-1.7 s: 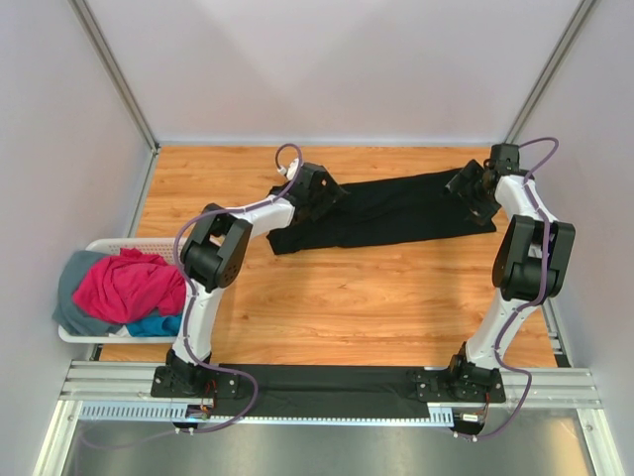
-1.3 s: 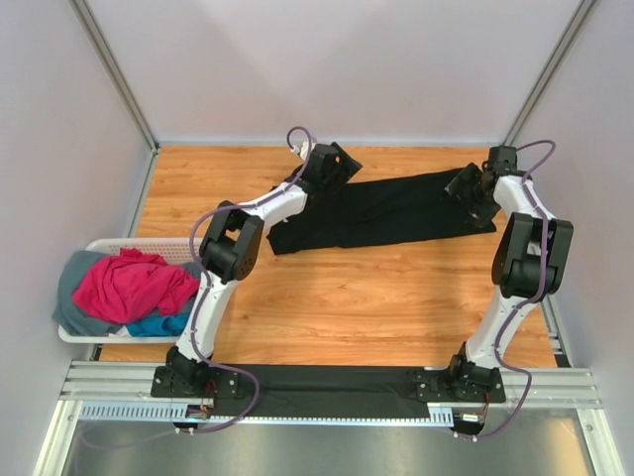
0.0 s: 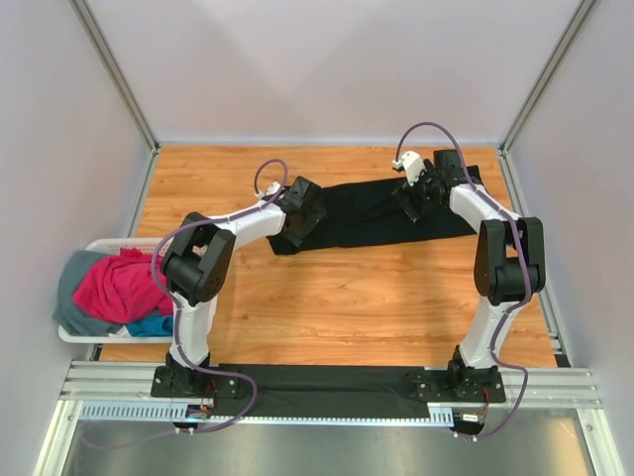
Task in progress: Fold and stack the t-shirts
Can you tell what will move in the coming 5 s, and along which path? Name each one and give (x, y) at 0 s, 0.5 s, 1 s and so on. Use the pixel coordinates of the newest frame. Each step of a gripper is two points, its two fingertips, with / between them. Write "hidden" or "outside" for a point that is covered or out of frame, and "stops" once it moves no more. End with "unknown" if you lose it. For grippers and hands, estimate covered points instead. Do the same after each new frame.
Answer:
black t-shirt: (382, 211) (382, 217) (381, 240) (377, 268) (363, 258) (361, 258) (356, 261) (350, 266) stops
robot's left gripper: (305, 237)/(321, 217) (297, 229)/(313, 210) (299, 203)/(318, 188) (322, 187)/(341, 173) (326, 179)/(346, 166) (309, 154)/(332, 143) (292, 186)/(317, 177) (287, 208)/(313, 199) (286, 232)/(311, 225) (312, 269)/(337, 266) (316, 290)/(339, 289)
robot's right gripper: (404, 212)/(424, 191) (401, 225)/(415, 202) (373, 271)/(383, 244) (340, 274)/(363, 259) (319, 251)/(346, 244) (354, 281)/(385, 275) (355, 310)/(387, 305) (329, 327)/(363, 325) (380, 194)/(411, 209) (360, 183)/(378, 195) (358, 199)/(374, 210)

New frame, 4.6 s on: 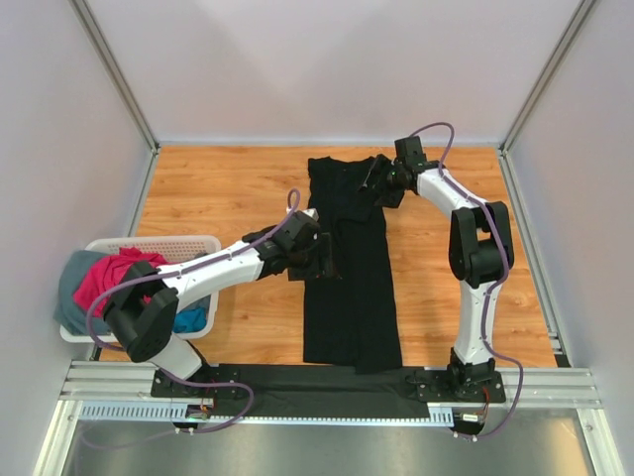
robot's left gripper: (314, 277)/(337, 275) (314, 292)/(338, 290) (307, 302)/(329, 300) (303, 301)/(325, 298) (295, 301)/(317, 298) (292, 303)/(314, 301) (289, 304)/(312, 301) (292, 332)/(313, 328) (293, 345)/(312, 339) (298, 347)/(315, 341) (303, 351)/(315, 346)
robot's right gripper: (359, 191)/(376, 203) (357, 202)/(373, 212) (362, 213)/(368, 217) (364, 217)/(373, 222) (368, 212)/(368, 212) (380, 210)/(380, 210) (371, 212)/(397, 221) (387, 296)/(416, 309) (389, 338)/(408, 351) (390, 350)/(405, 359) (394, 361)/(399, 364)

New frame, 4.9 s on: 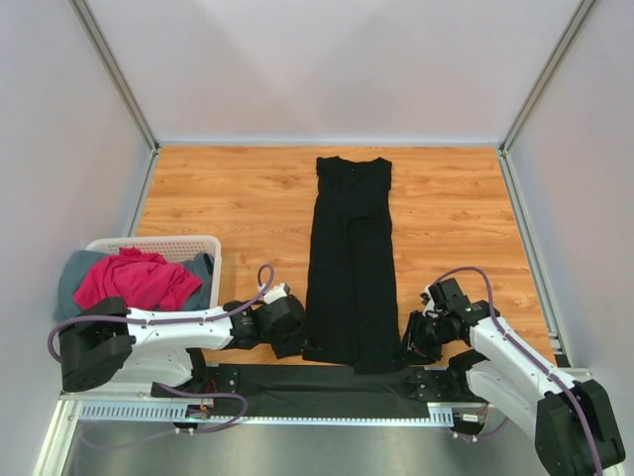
black t-shirt: (353, 266) (353, 266) (352, 241) (351, 232) (352, 223) (352, 221) stops
robot's left gripper: (301, 351)/(316, 346) (306, 348)/(306, 348) (309, 300)/(309, 300) (311, 249)/(311, 249) (315, 237)/(315, 237) (313, 231)/(313, 231) (313, 233)/(313, 233) (306, 218)/(321, 215) (300, 209)/(320, 203) (313, 236)/(331, 225) (312, 236)/(328, 224)
robot's right gripper: (394, 360)/(401, 364) (395, 361)/(395, 361) (382, 299)/(382, 299) (385, 252)/(385, 252) (387, 243)/(387, 243) (387, 235)/(387, 235) (387, 232)/(387, 232) (382, 207)/(395, 220) (380, 180)/(399, 199) (368, 215)/(386, 239) (364, 206)/(380, 231)

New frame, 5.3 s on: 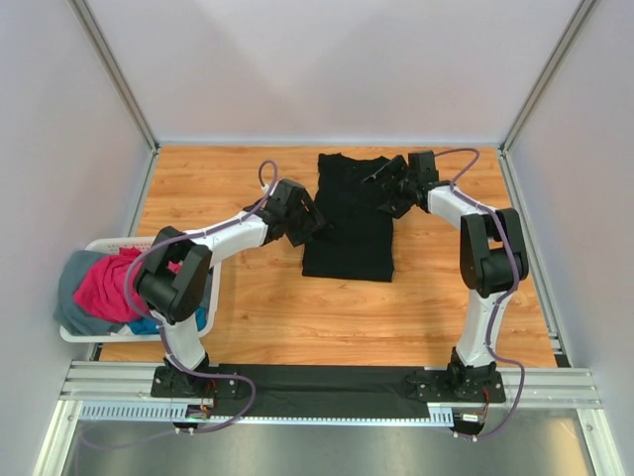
black t-shirt: (351, 218) (351, 218) (351, 218) (351, 218) (351, 218) (351, 218) (351, 219) (342, 248) (332, 276) (327, 273) (323, 259)
robot's left gripper: (312, 237)/(329, 224) (312, 222)/(327, 210) (306, 200)/(322, 188) (305, 231)/(324, 227) (298, 265)/(316, 261) (300, 272)/(315, 268) (309, 269)/(309, 269) (301, 305)/(301, 305) (285, 340)/(285, 340) (276, 303)/(276, 303) (272, 270)/(272, 270)
robot's right gripper: (366, 182)/(380, 207) (370, 177)/(385, 201) (382, 189)/(404, 209) (384, 255)/(407, 269) (379, 273)/(400, 285) (377, 272)/(391, 280) (384, 277)/(384, 277) (383, 307)/(383, 307) (385, 338)/(385, 338) (379, 296)/(380, 296) (371, 262)/(372, 262)

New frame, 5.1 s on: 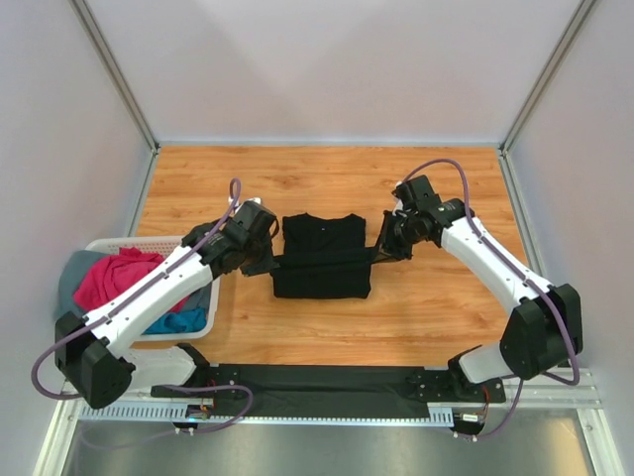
black t-shirt: (323, 257) (323, 254) (320, 248) (319, 246) (320, 245) (319, 242) (316, 235) (314, 227) stops
robot's left gripper: (272, 268)/(272, 268) (277, 253)/(277, 253) (274, 229)/(280, 228) (265, 194)/(289, 186) (286, 243)/(302, 235) (289, 220)/(302, 212) (287, 209)/(297, 199) (274, 199)/(294, 189) (207, 170)/(242, 164) (188, 243)/(224, 233) (195, 254)/(229, 244)
robot's right gripper: (371, 260)/(371, 260) (369, 245)/(369, 245) (358, 218)/(366, 222) (348, 171)/(370, 186) (327, 209)/(346, 225) (322, 202)/(339, 220) (333, 190)/(349, 209) (338, 180)/(360, 194) (391, 159)/(424, 168) (355, 229)/(383, 238) (338, 222)/(360, 233)

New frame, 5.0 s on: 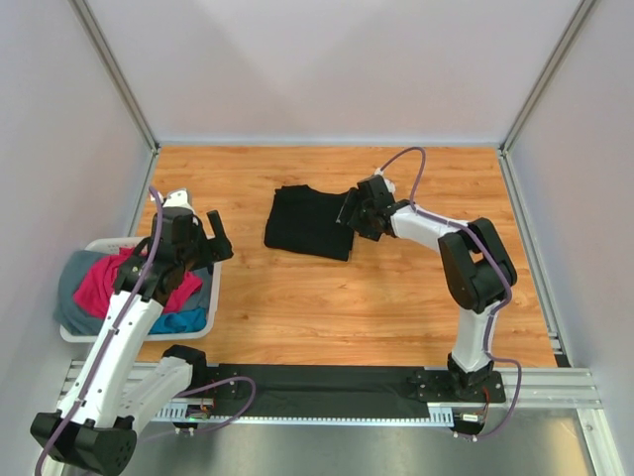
black t-shirt: (312, 223) (310, 220) (359, 194) (417, 186) (460, 182) (478, 181) (484, 181) stops
robot's left gripper: (195, 254)/(229, 244) (196, 254)/(230, 244) (195, 254)/(229, 244) (190, 252)/(224, 241) (190, 240)/(225, 229) (192, 234)/(227, 222) (196, 232)/(230, 220) (186, 236)/(220, 223) (188, 233)/(223, 221) (194, 233)/(228, 223) (184, 232)/(219, 218)
robot's right gripper: (338, 222)/(360, 233) (339, 217)/(352, 224) (390, 191)/(391, 191) (451, 185)/(451, 185) (494, 183)/(495, 183) (515, 180)/(519, 180) (491, 149)/(522, 153) (462, 132)/(464, 133) (454, 140)/(457, 141) (437, 147)/(441, 150) (434, 111)/(457, 123)

